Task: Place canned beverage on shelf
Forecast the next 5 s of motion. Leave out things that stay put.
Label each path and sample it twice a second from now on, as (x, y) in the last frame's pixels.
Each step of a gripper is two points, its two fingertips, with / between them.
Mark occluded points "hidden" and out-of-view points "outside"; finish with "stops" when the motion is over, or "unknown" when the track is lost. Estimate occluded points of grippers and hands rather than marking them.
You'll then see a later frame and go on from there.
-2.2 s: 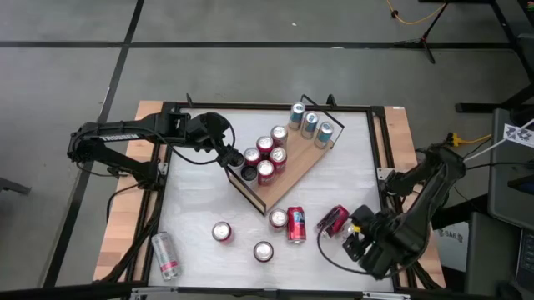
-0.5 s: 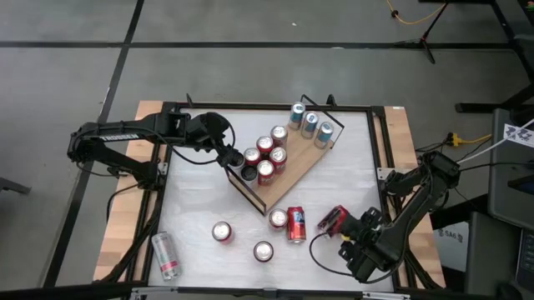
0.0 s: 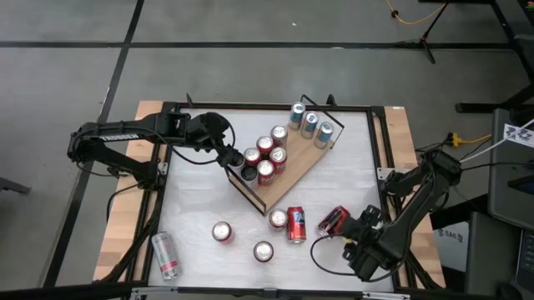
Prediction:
dark red can: (334, 222) (334, 223) (334, 223) (335, 223) (335, 223) (332, 221) (323, 213) (322, 211) stops
robot's right gripper: (348, 239)/(358, 221) (351, 239)/(357, 219) (358, 239)/(360, 218) (357, 240)/(358, 220) (356, 239)/(359, 222) (350, 237)/(357, 222) (346, 226)/(354, 211) (337, 209)/(345, 194) (320, 171)/(330, 158) (310, 155)/(321, 144) (309, 154)/(319, 143)

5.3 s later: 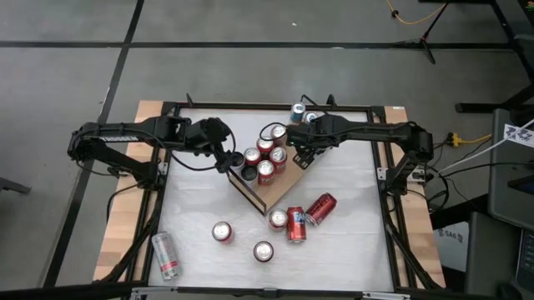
silver can: hidden hidden (311, 153) (310, 153) (310, 153) (310, 153) (310, 153) (309, 151) (309, 148) (308, 144) (308, 141)
robot's right gripper: (307, 154)/(317, 142) (304, 156)/(318, 142) (307, 149)/(322, 135) (317, 159)/(332, 141) (325, 188)/(334, 172) (323, 180)/(323, 179) (311, 171)/(312, 169) (305, 161)/(305, 160) (305, 163)/(306, 162) (310, 156)/(310, 155) (310, 152)/(311, 150)

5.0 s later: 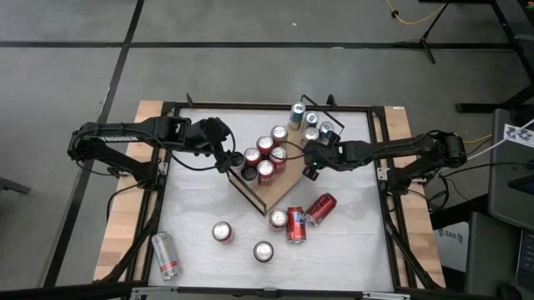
robot's left gripper: (227, 140)/(238, 155) (227, 140)/(238, 155) (227, 140)/(238, 155) (241, 135)/(251, 150) (271, 127)/(280, 142) (272, 128)/(281, 144) stops
robot's right gripper: (310, 152)/(311, 150) (310, 151)/(310, 150) (315, 148)/(316, 147) (313, 147)/(314, 145) (318, 138)/(319, 137) (302, 138)/(303, 137) (300, 136)/(303, 133) (297, 136)/(308, 128) (296, 134)/(307, 127) (298, 130)/(310, 123) (302, 132)/(314, 127)

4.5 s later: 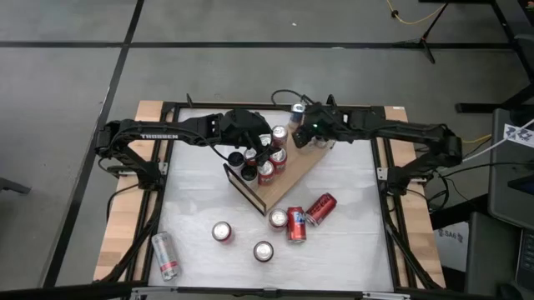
silver can: (307, 143) (307, 143) hidden hidden hidden hidden hidden (300, 141) (298, 139) (298, 137) (297, 134)
robot's right gripper: (298, 130)/(310, 123) (302, 132)/(314, 127) (300, 138)/(312, 132) (300, 143)/(310, 133) (299, 145)/(306, 133) (297, 138)/(305, 126) (305, 164)/(312, 151) (299, 167)/(305, 155) (295, 157)/(301, 145) (299, 159)/(306, 147) (294, 152)/(301, 140)

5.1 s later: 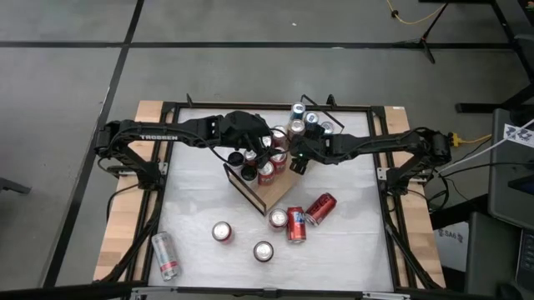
robot's left gripper: (274, 135)/(281, 151) (274, 135)/(281, 152) (274, 135)/(281, 152) (270, 136)/(276, 153) (254, 169)/(257, 188) (227, 200)/(232, 220) (210, 216)/(217, 235) (194, 221)/(204, 238) stops
robot's right gripper: (294, 150)/(300, 138) (295, 148)/(302, 136) (292, 146)/(299, 134) (297, 148)/(304, 135) (301, 167)/(305, 152) (301, 191)/(302, 176) (299, 199)/(299, 179) (297, 199)/(299, 179) (292, 217)/(291, 196) (288, 226)/(287, 204) (281, 229)/(280, 208)

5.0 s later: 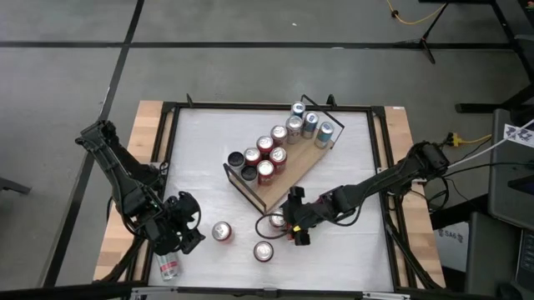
dark red can: (320, 209) (321, 209) (327, 214) (342, 228) (358, 242) (373, 256) (375, 258) (374, 257) (372, 255) (370, 254) (368, 252)
orange-red can with blue logo: (296, 225) (297, 225) (302, 225) (315, 224) (324, 223) (332, 223) (334, 223) stops
red can with silver top: (278, 220) (278, 219) (285, 212) (310, 194) (332, 188) (340, 182) (340, 180) stops
robot's left gripper: (195, 221)/(205, 237) (195, 221)/(205, 237) (195, 220)/(205, 237) (199, 216)/(209, 233) (200, 215)/(210, 231) (200, 214)/(210, 232) stops
robot's right gripper: (281, 229)/(280, 208) (275, 227)/(275, 209) (280, 219)/(282, 202) (304, 192)/(313, 178) (330, 187)/(344, 179) (336, 179)/(351, 178) (336, 170)/(352, 170) (334, 171)/(352, 172) (333, 174)/(354, 172) (333, 176)/(350, 164) (344, 184)/(351, 163)

